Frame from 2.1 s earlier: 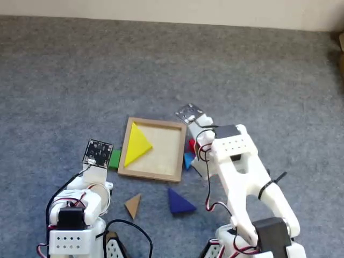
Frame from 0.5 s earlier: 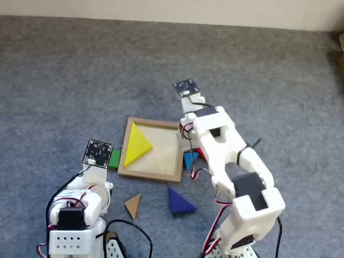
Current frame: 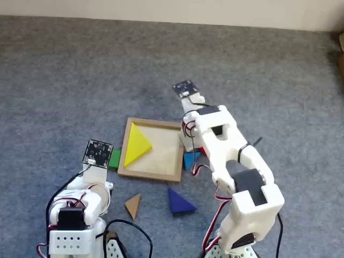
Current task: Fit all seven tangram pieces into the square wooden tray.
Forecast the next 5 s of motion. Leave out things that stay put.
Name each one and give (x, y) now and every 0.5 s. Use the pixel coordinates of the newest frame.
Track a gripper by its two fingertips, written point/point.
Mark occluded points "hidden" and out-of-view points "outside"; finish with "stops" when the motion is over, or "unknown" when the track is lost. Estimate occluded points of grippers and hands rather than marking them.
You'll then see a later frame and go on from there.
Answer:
large red triangle: (204, 141) (205, 138) (206, 135) (206, 134) (206, 134) (206, 134) (209, 132) (214, 130) (216, 132) stops
right gripper: (188, 151)/(210, 142) (191, 149)/(212, 141) (194, 148)/(213, 140) (187, 137)/(208, 129) (178, 139)/(199, 129) (179, 131)/(202, 126) (186, 128)/(209, 125) (194, 126)/(216, 121) (195, 132)/(216, 124) (197, 137)/(217, 127) (199, 138)/(218, 127)

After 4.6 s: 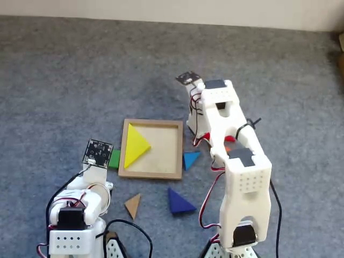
large red triangle: (217, 132) (218, 133) (220, 134) (221, 136) (223, 137) (226, 137) (230, 137) stops
orange parallelogram: (221, 147) (221, 147) (220, 149) (220, 151) (220, 154) (221, 156) (221, 157) (222, 159) (224, 162) stops
right gripper: (197, 138)/(217, 127) (200, 138)/(219, 127) (202, 137)/(221, 127) (204, 139)/(223, 128) (207, 144)/(225, 132) (212, 144)/(230, 133) (217, 143)/(234, 131) (216, 145)/(235, 133) (219, 155)/(237, 142) (223, 154)/(241, 142) (228, 153)/(245, 141)

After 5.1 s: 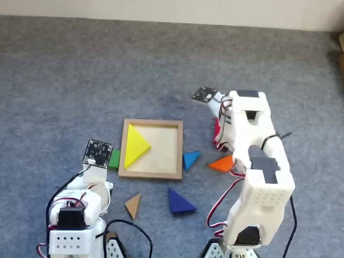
right gripper: (228, 153)/(246, 141) (225, 151)/(244, 139) (217, 154)/(237, 141) (212, 151)/(232, 140) (208, 146)/(229, 137) (205, 149)/(227, 140) (206, 149)/(228, 140) (206, 149)/(227, 139) stops

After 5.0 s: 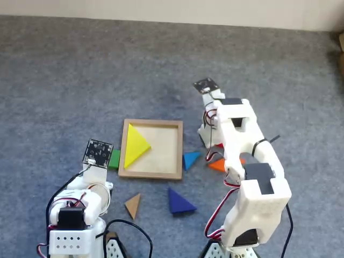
large red triangle: (226, 139) (226, 139) (226, 139) (224, 138) (221, 134) (196, 135) (170, 139) (164, 139) (161, 138) (159, 136) (156, 134)
right gripper: (207, 148)/(225, 139) (208, 148)/(224, 139) (208, 147)/(223, 139) (207, 146)/(221, 138) (203, 142)/(218, 134) (184, 148)/(196, 136) (167, 156)/(171, 140) (165, 159)/(170, 142) (169, 154)/(178, 138) (173, 148)/(187, 134) (173, 144)/(188, 131)

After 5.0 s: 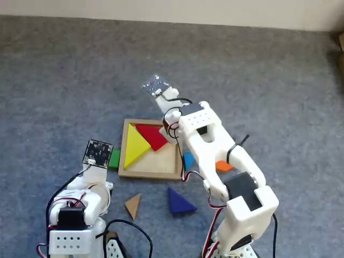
orange parallelogram: (226, 163) (226, 163) (226, 163) (226, 163) (226, 163) (226, 163) (224, 155) (221, 147) (197, 146) (179, 148) (179, 147)
right gripper: (173, 144)/(188, 131) (167, 145)/(183, 133) (166, 144)/(183, 132) (181, 127)/(203, 121) (201, 132)/(225, 134) (201, 146)/(223, 155) (209, 145)/(225, 152) (216, 144)/(227, 149) (188, 151)/(202, 149) (168, 153)/(183, 149) (166, 149)/(183, 146)

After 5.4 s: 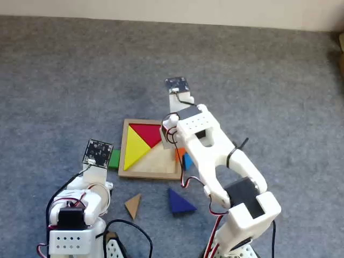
orange parallelogram: (181, 147) (181, 146) (181, 146) (178, 147) (173, 149) (173, 150) (173, 150) (173, 151) (170, 151) (170, 150) (167, 147)
right gripper: (165, 149)/(185, 146) (165, 144)/(187, 141) (172, 153)/(188, 150) (172, 154)/(185, 152) (166, 157)/(180, 153) (166, 157)/(181, 154) (166, 158)/(181, 154) (167, 159)/(183, 155) (170, 160)/(187, 156) (169, 164)/(186, 160) (163, 162)/(180, 159)

